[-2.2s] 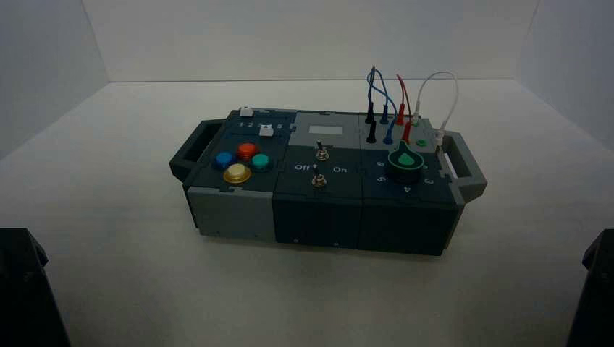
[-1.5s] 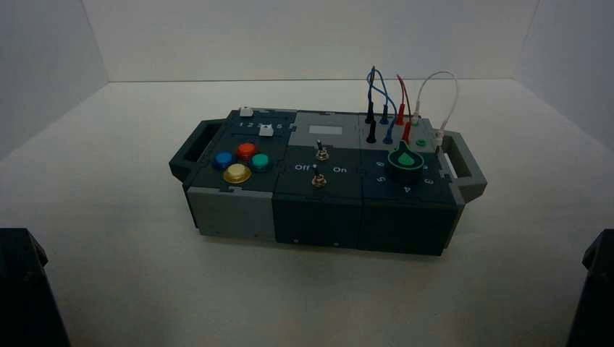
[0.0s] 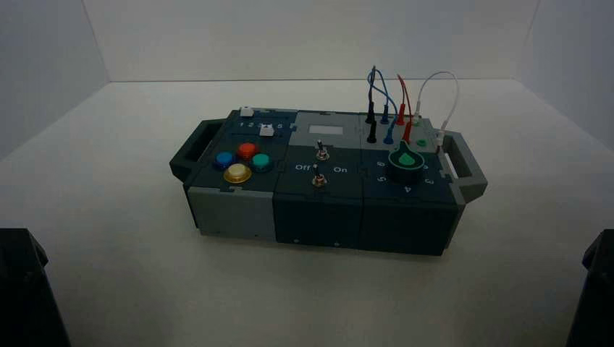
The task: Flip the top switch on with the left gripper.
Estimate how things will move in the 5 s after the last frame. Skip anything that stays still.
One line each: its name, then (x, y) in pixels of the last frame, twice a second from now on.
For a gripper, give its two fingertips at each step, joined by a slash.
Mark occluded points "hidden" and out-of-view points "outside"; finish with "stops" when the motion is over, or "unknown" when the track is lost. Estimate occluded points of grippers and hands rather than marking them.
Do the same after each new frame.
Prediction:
left gripper: outside outside outside outside outside outside outside outside (241, 50)/(246, 47) (242, 81)/(247, 79) (264, 94)/(270, 93)
right gripper: outside outside outside (499, 52)/(504, 57) (485, 95)/(491, 100) (470, 135)/(475, 139) (460, 146)/(465, 149) (450, 157)/(455, 159) (444, 154)/(448, 156) stops

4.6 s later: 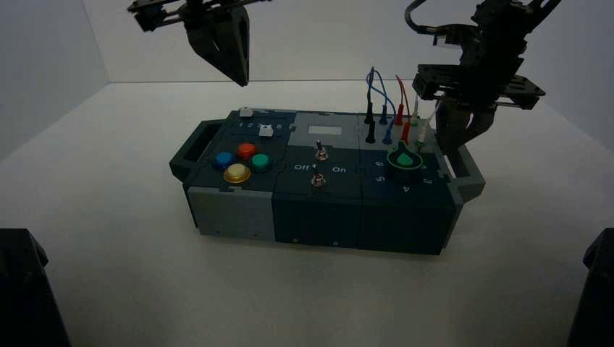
left gripper: (243, 86)/(248, 84) (270, 96)/(275, 95) (289, 124)/(294, 123) (302, 131)/(307, 131) (305, 137)/(310, 137) (307, 142)/(312, 142) (310, 148)/(315, 148) (317, 151)/(321, 151) (323, 155)/(328, 154) stops

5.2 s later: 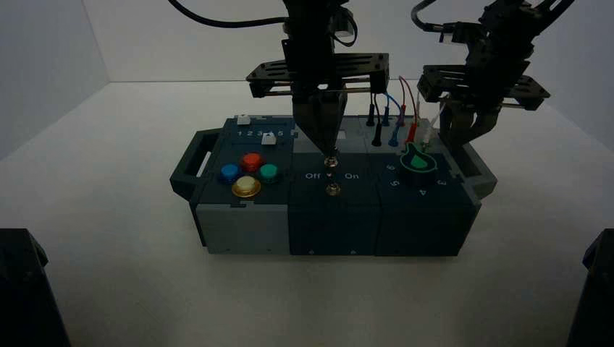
left gripper: (327, 156)/(332, 155) (328, 157)/(333, 156) (325, 158)/(330, 157) (327, 147)/(333, 147) (307, 146)/(313, 146) (304, 158)/(310, 158) (315, 159)/(320, 159) (322, 157)/(327, 157) (327, 149)/(332, 149) (331, 140)/(337, 140) (336, 130)/(342, 130)
right gripper: (447, 148)/(452, 150) (458, 166)/(463, 168) (461, 173)/(466, 175) stops

